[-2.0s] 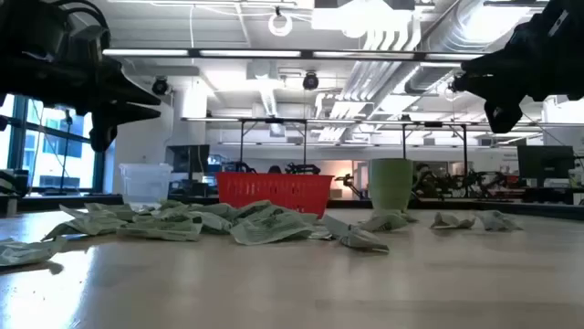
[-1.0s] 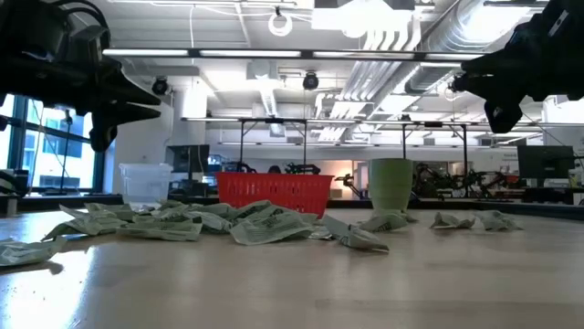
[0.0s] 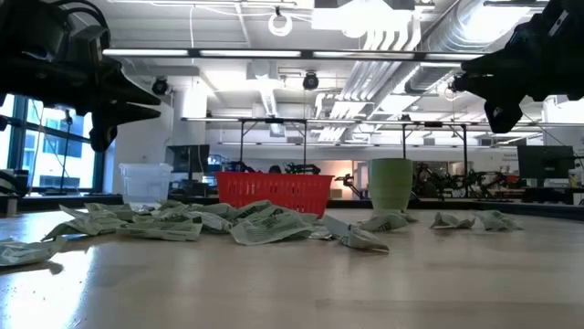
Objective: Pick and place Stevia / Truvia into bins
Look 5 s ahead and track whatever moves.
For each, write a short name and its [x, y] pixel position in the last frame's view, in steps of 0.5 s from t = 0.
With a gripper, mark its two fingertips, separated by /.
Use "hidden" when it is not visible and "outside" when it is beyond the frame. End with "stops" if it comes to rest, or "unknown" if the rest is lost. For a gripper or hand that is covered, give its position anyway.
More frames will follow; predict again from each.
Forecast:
green sweetener packet: [501, 219] [501, 219] [501, 219] [501, 219] [501, 219] [501, 219] [501, 219] [500, 219] [473, 212] [345, 178] hidden
robot's left gripper: [161, 116]/[161, 102] [161, 116]/[161, 102] [161, 116]/[161, 102] [162, 117]/[165, 102] [162, 121]/[166, 106] [162, 120]/[165, 105] [159, 128]/[163, 114] [159, 128]/[163, 114] [159, 128]/[163, 114] [160, 129]/[163, 115] [154, 114]/[153, 97]
robot's right gripper: [463, 67]/[457, 81] [463, 67]/[457, 81] [463, 67]/[457, 81] [453, 53]/[451, 67] [473, 22]/[469, 37] [516, 139]/[520, 146] [545, 205]/[514, 200] [517, 221]/[484, 215] [482, 219]/[479, 219] [321, 143]/[321, 144] [284, 140]/[285, 141]

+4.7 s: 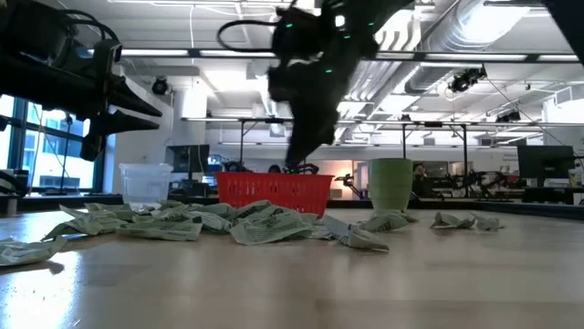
green sweetener packet: [173, 207] [173, 207] [173, 207] [173, 207] [173, 206] [172, 206] [189, 173] [224, 108] hidden hidden hidden
robot's left gripper: [159, 128]/[163, 114] [151, 116]/[148, 98] [170, 64]/[168, 53] [173, 107]/[170, 89] [167, 179]/[164, 179] [169, 212]/[171, 213] [177, 206]/[177, 206] [241, 91]/[241, 90] [255, 153]/[261, 143] [214, 111]/[217, 98] [205, 106]/[207, 97]
robot's right gripper: [282, 161]/[284, 164] [307, 128]/[307, 124] [391, 141]/[386, 138] [451, 142]/[451, 138] [470, 174]/[473, 167] [462, 182]/[466, 176] [458, 181]/[468, 178] [449, 176]/[460, 174] [465, 183]/[471, 179] [494, 191]/[466, 182] [487, 215]/[455, 207]

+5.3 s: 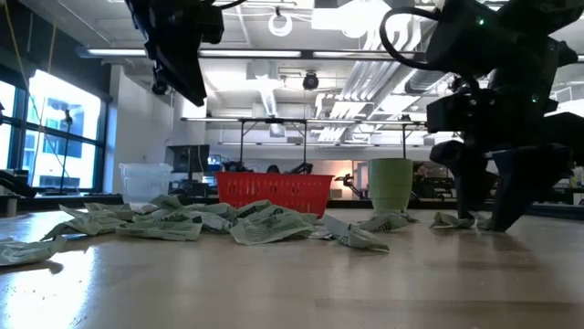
green sweetener packet: [485, 221] [460, 204] [349, 140] [277, 151] hidden hidden hidden hidden hidden hidden hidden
green sweetener packet: [452, 221] [442, 220] [432, 220] stops
robot's left gripper: [203, 107]/[205, 98] [201, 108]/[204, 99] [193, 95]/[193, 85] [125, 127]/[127, 118] [114, 162]/[135, 151] [123, 208]/[156, 207] [133, 215]/[144, 214] [142, 210]/[157, 209] [107, 208]/[136, 204] [111, 207]/[146, 204] [104, 223]/[131, 223]
robot's right gripper: [497, 238]/[467, 230] [504, 237]/[501, 236] [340, 138]/[340, 138] [289, 160]/[292, 161] [325, 137]/[331, 132] [382, 151]/[392, 146] [389, 146]/[400, 140] [387, 145]/[399, 139] stops

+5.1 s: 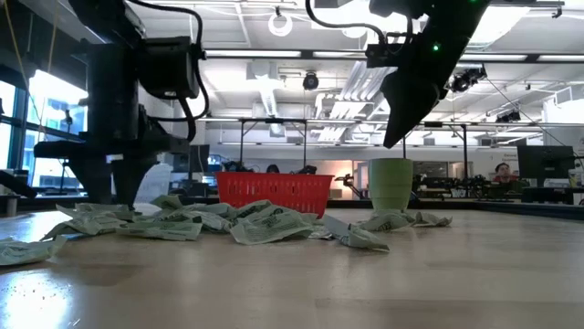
green sweetener packet: [432, 220] [432, 220] [432, 220] [432, 220] [432, 220] [432, 219] [348, 142] hidden hidden hidden hidden
green sweetener packet: [105, 209] [151, 196] [270, 129] hidden hidden hidden hidden hidden hidden hidden hidden
robot's left gripper: [105, 223]/[127, 223] [159, 200]/[163, 200] [279, 134]/[283, 131] [250, 145]/[264, 131] [176, 100]/[187, 94] [169, 96]/[180, 91] [168, 96]/[176, 91] [122, 135]/[126, 133] [86, 174]/[68, 172] [114, 201]/[99, 201] [102, 212]/[91, 212]
robot's right gripper: [387, 145]/[397, 136] [390, 143]/[399, 132] [420, 146]/[429, 134] [439, 165]/[427, 157] [454, 210]/[420, 203] [452, 232]/[434, 228] [343, 146]/[343, 147] [269, 149]/[271, 155] [322, 157]/[318, 159] [360, 166]/[351, 165] [401, 176]/[399, 174]

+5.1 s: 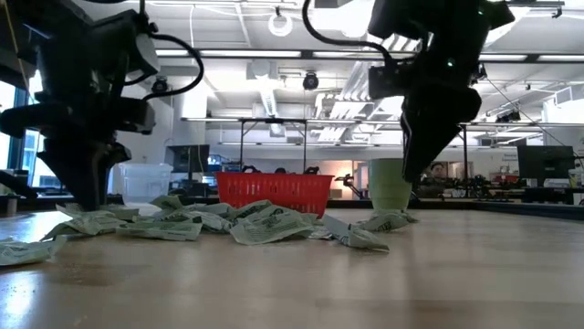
green sweetener packet: [92, 209] [168, 180] [261, 143] hidden hidden hidden hidden hidden hidden hidden hidden
green sweetener packet: [398, 217] [398, 217] [398, 217] [398, 217] [397, 216] [399, 211] [403, 205] hidden hidden hidden hidden
robot's left gripper: [102, 212]/[95, 211] [179, 144]/[179, 144] [263, 147]/[263, 146] [240, 127]/[244, 118] [171, 111]/[175, 103] [158, 107]/[160, 100] [143, 111]/[144, 106] [104, 153]/[101, 148] [102, 167]/[97, 160] [97, 212]/[111, 210] [108, 223]/[114, 226]
robot's right gripper: [407, 181]/[405, 177] [399, 166]/[400, 163] [417, 163]/[412, 159] [403, 160]/[390, 154] [406, 217]/[386, 208] [404, 224]/[398, 223] [347, 160]/[347, 161] [273, 144]/[276, 150] [294, 127]/[300, 127] [336, 149]/[337, 145] [355, 149]/[357, 144]

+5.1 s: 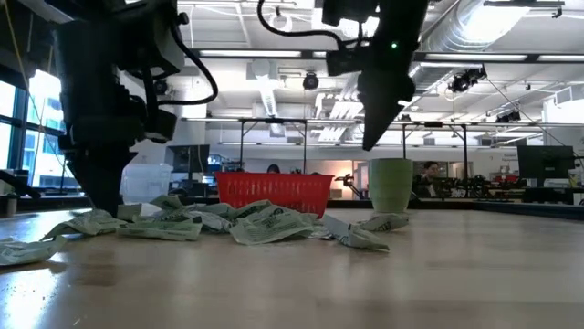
green sweetener packet: [120, 212] [185, 183] [250, 155] hidden hidden hidden hidden hidden hidden hidden hidden
green sweetener packet: [382, 223] [382, 223] [382, 223] [382, 223] [382, 223] [382, 223] [381, 223] [329, 175] [292, 139] hidden hidden
robot's left gripper: [112, 223]/[116, 225] [186, 162]/[187, 162] [260, 150]/[263, 145] [211, 118]/[215, 97] [143, 78]/[145, 59] [127, 83]/[126, 69] [132, 83]/[133, 71] [129, 84]/[132, 72] [111, 97]/[114, 86] [84, 168]/[117, 156] [37, 230]/[86, 222]
robot's right gripper: [367, 148]/[368, 141] [405, 111]/[410, 102] [420, 101]/[429, 93] [417, 107]/[407, 106] [392, 148]/[380, 155] [393, 222]/[382, 214] [387, 236]/[384, 234] [341, 143]/[342, 143] [283, 148]/[289, 153] [338, 153]/[346, 149] [351, 155]/[358, 147]

